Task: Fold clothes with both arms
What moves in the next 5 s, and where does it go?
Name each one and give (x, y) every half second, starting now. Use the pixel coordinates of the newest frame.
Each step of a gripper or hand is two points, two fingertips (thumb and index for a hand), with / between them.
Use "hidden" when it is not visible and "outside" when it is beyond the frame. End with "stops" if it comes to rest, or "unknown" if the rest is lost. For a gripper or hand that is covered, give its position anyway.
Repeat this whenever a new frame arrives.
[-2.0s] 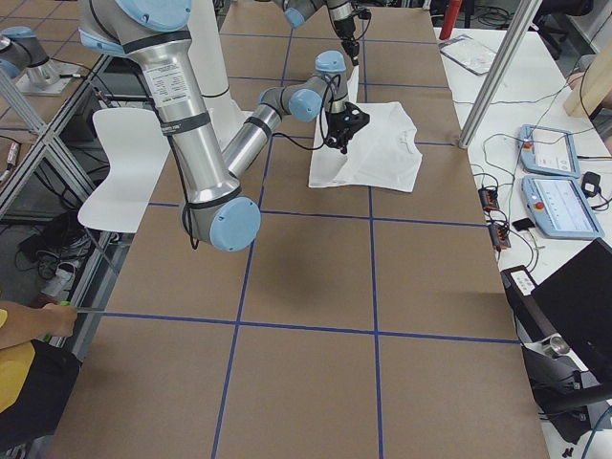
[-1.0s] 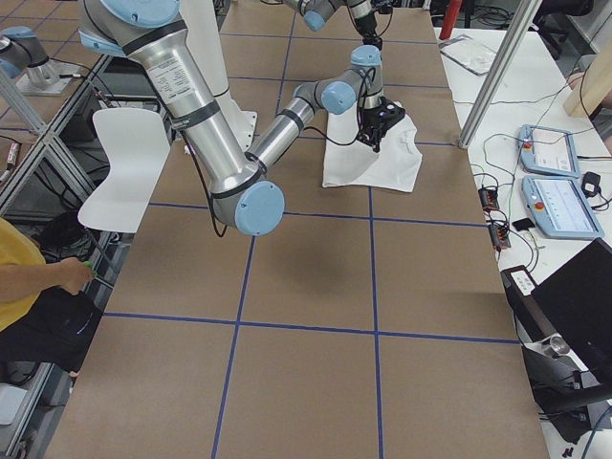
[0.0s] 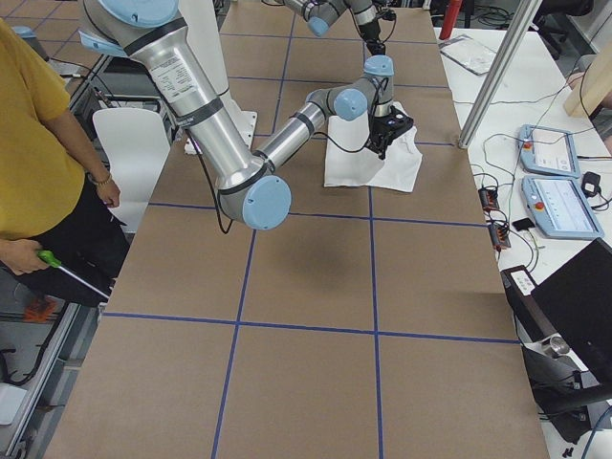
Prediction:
green-handled reacher stick: (81, 280) (74, 264) (66, 247) (66, 255) (70, 283) (75, 311) (95, 271) (101, 251) (90, 254) (59, 273) (63, 276)
hand on the left: (41, 250)/(47, 265) outside outside outside outside (97, 234)/(92, 243) (100, 219)/(95, 227) (101, 208)/(97, 217) (99, 205)/(93, 215) (91, 210)/(84, 218) (91, 212)/(83, 219)
hand on the right: (110, 203)/(116, 207) (102, 200)/(108, 204) (94, 197)/(101, 201) (93, 204)/(98, 208) (97, 218)/(99, 224) (102, 232)/(99, 240) (99, 204)/(102, 224) (99, 191)/(103, 215) (99, 190)/(100, 214) (97, 196)/(92, 218) (96, 197)/(91, 220)
robot's left gripper: (382, 67)/(382, 67) (392, 82)/(392, 82) (395, 91)/(395, 91) (396, 97)/(396, 97) (397, 98)/(397, 98) (397, 99)/(397, 99) (395, 99)/(395, 99) (393, 98)/(395, 100) (390, 93)/(394, 96) stops
robot's right gripper: (382, 159)/(382, 159) (392, 170)/(392, 170) (396, 177)/(396, 177) (397, 183)/(397, 183) (398, 186)/(398, 186) (400, 186)/(400, 186) (401, 186)/(401, 186) (404, 187)/(400, 190) (409, 168)/(394, 182) (377, 157)/(360, 172) (350, 159)/(331, 172)

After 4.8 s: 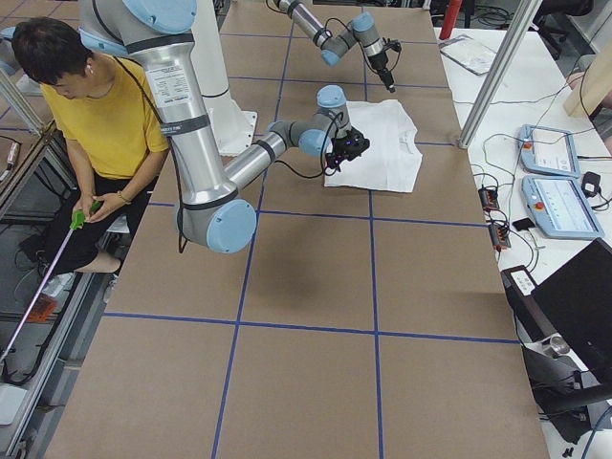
white T-shirt: (372, 145) (372, 145) (372, 145) (372, 145) (372, 145) (370, 145) (342, 152) (313, 159) (307, 159) stops
green-handled reacher stick: (42, 284) (89, 266) (96, 258) (99, 252) (102, 250) (101, 254) (95, 255) (87, 252) (68, 238) (54, 226) (56, 222)
hand on the left: (87, 213)/(78, 220) (96, 210)/(89, 217) (97, 208)/(92, 217) (97, 207)/(94, 216) (95, 212)/(95, 222) (93, 217)/(94, 227) (97, 216)/(100, 224) (101, 214)/(106, 221) (100, 211)/(101, 219) (93, 210)/(89, 220) (76, 210)/(67, 224)
hand on the right: (96, 199)/(88, 220) (96, 195)/(96, 220) (97, 193)/(99, 220) (98, 192)/(101, 220) (98, 196)/(104, 222) (97, 196)/(100, 219) (115, 190)/(114, 206) (130, 181)/(126, 191) (115, 165)/(110, 177) (109, 156)/(103, 169) (126, 163)/(121, 174)
robot's left gripper: (389, 90)/(392, 93) (389, 90)/(392, 92) (389, 89)/(393, 92) (389, 88)/(392, 91) (388, 88)/(391, 91) (388, 87)/(391, 90) (381, 80)/(384, 81) (365, 75)/(369, 75) (348, 79)/(355, 78) (330, 89)/(338, 91) (321, 101)/(326, 104)
robot's right gripper: (359, 156)/(340, 171) (342, 166)/(322, 177) (336, 179)/(317, 189) (332, 182)/(321, 187) (327, 181)/(327, 181) (323, 174)/(323, 174) (281, 164)/(281, 164) (241, 158)/(240, 159) (236, 154)/(228, 157) (278, 140)/(256, 148) (323, 141)/(303, 153)

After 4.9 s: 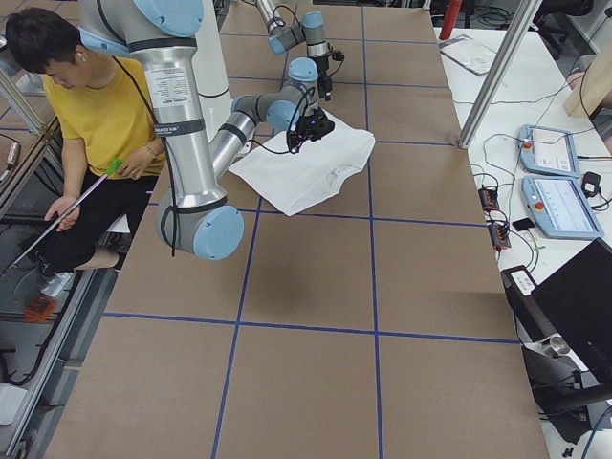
white T-shirt: (303, 160) (303, 160) (303, 160) (303, 160) (303, 160) (319, 153) (336, 145) (347, 141) stops
green-handled reacher stick: (55, 223) (61, 219) (64, 214) (65, 209) (67, 203) (68, 209) (68, 215) stops
hand on the left: (76, 210)/(67, 225) (76, 211)/(66, 223) (76, 210)/(65, 219) (76, 207)/(66, 216) (76, 204)/(66, 212) (78, 207)/(69, 216) (80, 210)/(72, 220) stops
hand on the right: (123, 162)/(118, 173) (139, 168)/(137, 180) (146, 172)/(145, 184) (147, 174)/(146, 186) (148, 177)/(146, 188) (148, 177)/(146, 188) (147, 177)/(145, 188) (141, 167)/(138, 178) (126, 146)/(124, 156) (111, 125)/(109, 133) (103, 112)/(101, 116)
robot's left gripper: (322, 99)/(328, 102) (314, 107)/(319, 110) (313, 109)/(317, 112) (313, 109)/(316, 112) (316, 110)/(316, 110) (331, 103)/(331, 103) (372, 98)/(372, 98) (404, 104)/(405, 104) (403, 93)/(408, 97) (394, 84)/(398, 86) (391, 82)/(396, 84)
robot's right gripper: (319, 140)/(298, 151) (329, 145)/(309, 158) (330, 148)/(310, 160) (330, 148)/(310, 161) (330, 148)/(311, 161) (331, 146)/(311, 158) (333, 146)/(313, 158) (334, 143)/(315, 155) (328, 139)/(309, 152) (309, 137)/(290, 150) (300, 144)/(282, 155)

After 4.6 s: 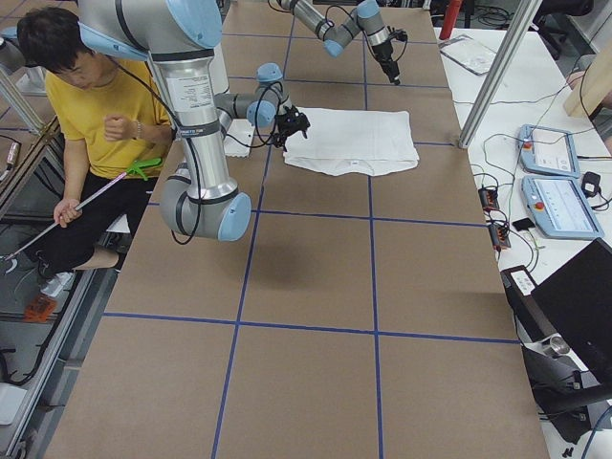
hand on the right: (107, 119)/(105, 126) (102, 109)/(99, 112) (97, 100)/(93, 97) (93, 93)/(88, 86) stops
robot's left gripper: (393, 83)/(397, 85) (391, 81)/(396, 84) (391, 81)/(396, 83) (391, 81)/(396, 83) (391, 80)/(395, 82) (390, 80)/(395, 82) (390, 80)/(395, 82) (390, 80)/(395, 82) (390, 80)/(395, 82) (388, 79)/(393, 81) (356, 82)/(361, 82)
robot's right gripper: (305, 139)/(286, 151) (300, 145)/(282, 156) (299, 148)/(281, 158) (298, 151)/(282, 159) (295, 153)/(284, 159) (295, 154)/(284, 160) (295, 155)/(283, 162) (294, 156)/(283, 162) (288, 159)/(288, 159) stops

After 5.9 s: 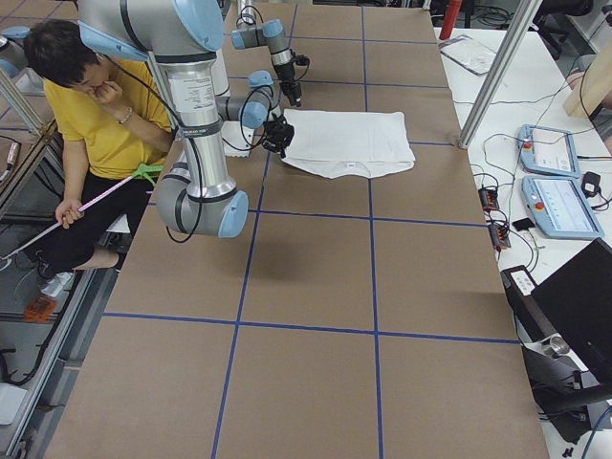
white T-shirt: (347, 142) (347, 142) (347, 142) (346, 142) (345, 142) (336, 138) (330, 135) (337, 136) (345, 137) (351, 138) (355, 137)
hand on the right: (93, 95)/(89, 88) (88, 121)/(84, 125) (86, 123)/(82, 130) (96, 153)/(92, 163) (109, 190)/(103, 204) (106, 194)/(100, 205) (103, 193)/(96, 201) (101, 192)/(95, 199) (100, 190)/(93, 197) (99, 190)/(93, 197) (102, 194)/(97, 203)
robot's left gripper: (294, 106)/(299, 108) (288, 109)/(293, 110) (286, 110)/(290, 112) (286, 112)/(287, 112) (286, 109)/(286, 109) (277, 94)/(277, 95) (274, 84)/(274, 84) (303, 84)/(303, 84) (335, 86)/(335, 86) (359, 88)/(359, 88) (374, 93)/(374, 93)
robot's right gripper: (284, 157)/(283, 157) (283, 156)/(283, 157) (283, 155)/(283, 156) (283, 154)/(282, 154) (282, 153)/(282, 154) (276, 147)/(275, 147) (277, 137)/(277, 137) (306, 133)/(305, 133) (333, 137)/(333, 137) (359, 140)/(358, 141) (376, 140)/(375, 141)

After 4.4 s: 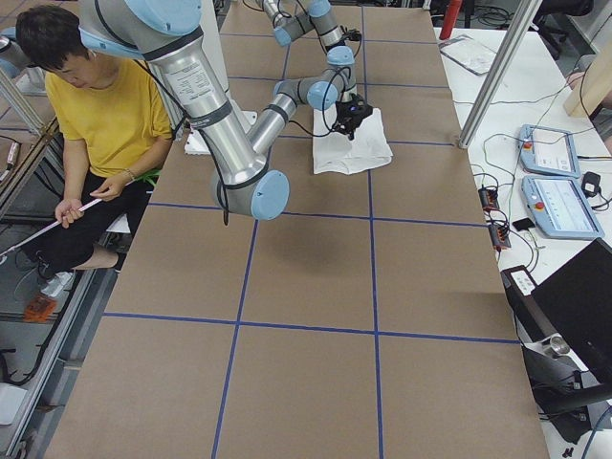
green-handled reacher stick: (73, 214) (71, 216) (67, 219) (52, 229) (48, 233) (49, 234) (50, 238) (51, 244) (52, 249) (68, 251) (88, 251)
hand on the left: (81, 211)/(74, 221) (77, 215)/(71, 225) (72, 219)/(66, 230) (56, 234)/(50, 247) (52, 239)/(47, 252) (53, 240)/(48, 253) outside outside outside outside outside
hand on the right: (98, 189)/(92, 196) (101, 193)/(96, 202) (103, 198)/(100, 208) (100, 220)/(96, 230) (98, 228)/(91, 236) (95, 230)/(86, 236) (97, 226)/(87, 231) (102, 217)/(95, 223) (107, 207)/(102, 214) outside outside
robot's left gripper: (353, 87)/(353, 87) (371, 92)/(372, 92) (378, 97)/(378, 97) (385, 93)/(389, 95) (393, 84)/(397, 87) (391, 61)/(392, 65) (380, 28)/(377, 32) outside/(368, 4) outside outside outside
robot's right gripper: (352, 139)/(351, 140) (372, 140)/(372, 140) (381, 145)/(381, 145) (397, 147)/(390, 152) (412, 153)/(397, 167) (407, 177)/(396, 196) (400, 225)/(393, 250) (372, 278)/(368, 310) (335, 288)/(330, 321) (328, 286)/(323, 319) (325, 283)/(321, 315)

